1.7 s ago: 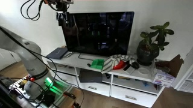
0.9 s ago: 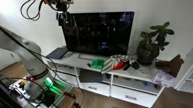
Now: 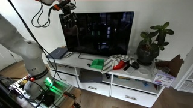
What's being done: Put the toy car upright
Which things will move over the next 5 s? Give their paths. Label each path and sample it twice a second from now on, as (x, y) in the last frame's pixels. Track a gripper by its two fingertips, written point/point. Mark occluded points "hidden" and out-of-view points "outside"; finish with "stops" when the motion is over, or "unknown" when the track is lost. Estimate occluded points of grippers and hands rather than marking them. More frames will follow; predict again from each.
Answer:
gripper: (76, 25)/(69, 28) (79, 26)/(71, 29) (81, 31)/(73, 33) (80, 32)/(73, 35) (79, 33)/(72, 36) (77, 37)/(70, 40) (79, 41)/(73, 44) (81, 45)/(75, 48) (83, 49)/(78, 52) (83, 50)/(78, 54) (83, 50)/(78, 54)

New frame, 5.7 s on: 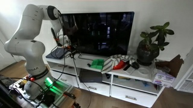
gripper: (81, 56)/(76, 59) (81, 57)/(76, 60) (81, 57)/(76, 60) (83, 57)/(77, 61) (87, 59)/(82, 63) (89, 61)/(83, 64) (90, 62)/(85, 65) (91, 62)/(86, 65) (91, 63)/(87, 65) stops

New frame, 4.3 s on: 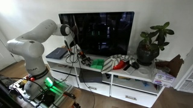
small dark toy car: (89, 65) (89, 65) (86, 65) (86, 64) (86, 63) (85, 61) hidden hidden hidden hidden hidden
gripper: (91, 63)/(88, 65) (90, 64)/(88, 65) (86, 63)/(85, 65) (86, 63)/(84, 64) (87, 62)/(84, 63) (85, 58)/(83, 59) (82, 59)/(80, 61) (79, 62)/(77, 64) (75, 58)/(73, 59) (72, 55)/(70, 57) (73, 56)/(71, 57)

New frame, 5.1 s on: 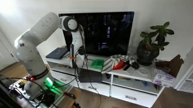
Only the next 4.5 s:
gripper: (74, 56)/(72, 57) (74, 58)/(72, 59) (75, 59)/(73, 60) (75, 59)/(73, 60) (76, 61)/(74, 62) (76, 60)/(73, 62) (77, 58)/(72, 62) (77, 59)/(72, 62) (78, 59)/(73, 62) (81, 60)/(74, 63)

